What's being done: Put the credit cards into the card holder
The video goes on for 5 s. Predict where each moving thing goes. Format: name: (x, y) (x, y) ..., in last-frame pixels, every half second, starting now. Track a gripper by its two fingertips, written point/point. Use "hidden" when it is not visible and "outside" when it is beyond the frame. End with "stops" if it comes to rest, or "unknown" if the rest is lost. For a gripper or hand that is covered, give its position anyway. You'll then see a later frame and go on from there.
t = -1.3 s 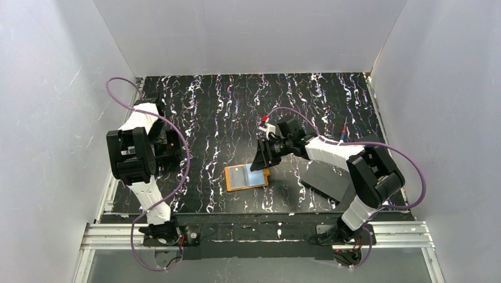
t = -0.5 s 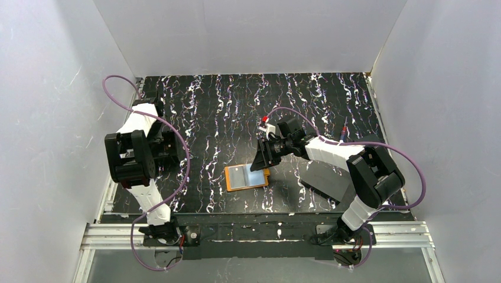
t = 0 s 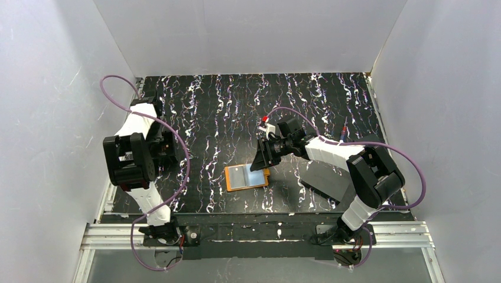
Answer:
black credit card: hidden hidden hidden (200, 113) (237, 120) (251, 131) (257, 148) (256, 164) (254, 175) stops
robot's left gripper: (147, 151)/(147, 151) (147, 149)/(147, 149) (146, 120)/(146, 120) (211, 116)/(211, 116) (237, 123)/(237, 123) (242, 138)/(244, 136) (238, 165)/(240, 164) (237, 173)/(238, 173) (236, 177)/(236, 177) stops
robot's right gripper: (250, 169)/(256, 168) (250, 169)/(256, 168) (251, 169)/(257, 169) (242, 145)/(247, 144) (247, 129)/(246, 131) (255, 134)/(255, 134) (266, 172)/(266, 172) (261, 176)/(261, 176) (258, 174)/(258, 174) (257, 176)/(257, 176) (253, 175)/(253, 175)

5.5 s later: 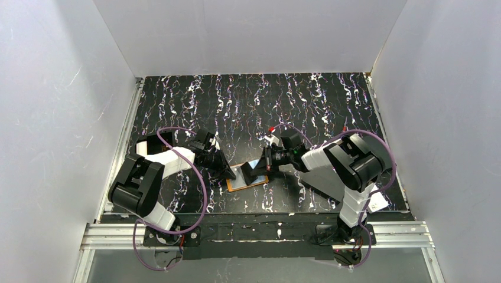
black credit card: (250, 173) (249, 172) (246, 171) (244, 172) (243, 172) (241, 171) (240, 172) (240, 172) (240, 173) (238, 175) (236, 177)
robot's left gripper: (236, 178)/(236, 178) (236, 178)/(236, 178) (236, 178)/(236, 178) (233, 180)/(235, 179) (232, 185)/(233, 185) (231, 185)/(231, 185) (232, 185)/(232, 185) (232, 186)/(232, 186) (227, 182)/(229, 181) (222, 186)/(222, 185) (224, 187)/(224, 187)
robot's right gripper: (251, 173)/(251, 173) (251, 172)/(251, 172) (249, 172)/(249, 172) (246, 172)/(246, 172) (246, 172)/(246, 172) (245, 171)/(245, 171) (245, 171)/(245, 171) (244, 172)/(244, 172) (243, 173)/(245, 173) (245, 172)/(249, 171) (239, 178)/(241, 178)

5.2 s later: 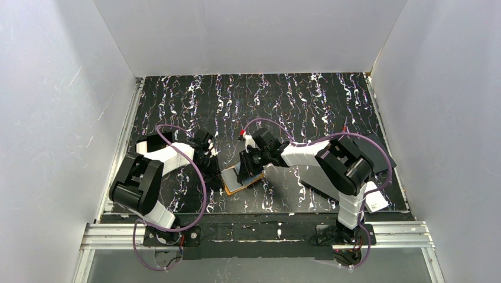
robot's left gripper: (224, 187)/(224, 187) (224, 186)/(224, 186) (224, 186)/(225, 186) (217, 180)/(223, 179) (157, 157)/(180, 149) (132, 155)/(155, 149) (132, 155)/(154, 152) (135, 156)/(150, 154) (135, 156)/(147, 154) (135, 157)/(145, 156) (137, 156)/(142, 155)
robot's right gripper: (237, 180)/(240, 179) (239, 177)/(244, 175) (237, 176)/(239, 176) (242, 167)/(247, 166) (246, 168)/(250, 165) stops

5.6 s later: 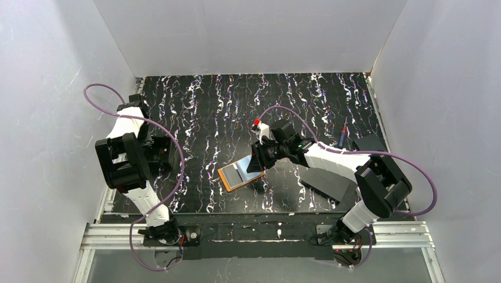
black credit card: hidden hidden hidden hidden (173, 121) (221, 147) (234, 173) (234, 180) (236, 182) (237, 179) (237, 175)
robot's left gripper: (138, 155)/(141, 155) (140, 155)/(141, 155) (142, 153)/(142, 153) (142, 146)/(142, 146) (170, 121)/(170, 121) (230, 162)/(230, 162) (230, 182)/(230, 182) (232, 184)/(232, 184) (233, 184)/(233, 184) (235, 181)/(235, 181) (235, 176)/(235, 176)
robot's right gripper: (247, 170)/(251, 168) (247, 170)/(251, 168) (247, 170)/(251, 168) (247, 170)/(252, 167) (253, 165)/(258, 164) (258, 166)/(263, 166) (258, 176)/(261, 176) stops

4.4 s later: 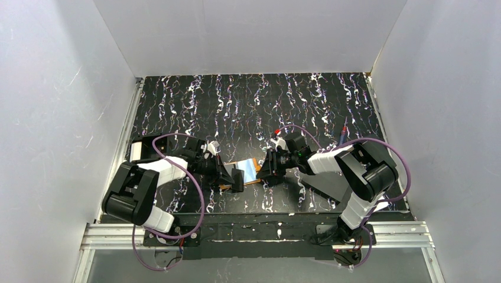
black credit card: (237, 180) (237, 175) (237, 173) (236, 171) (236, 170) (236, 170) stops
robot's left gripper: (234, 183)/(234, 183) (235, 177)/(235, 177) (234, 174)/(234, 174) (235, 173)/(235, 173) stops

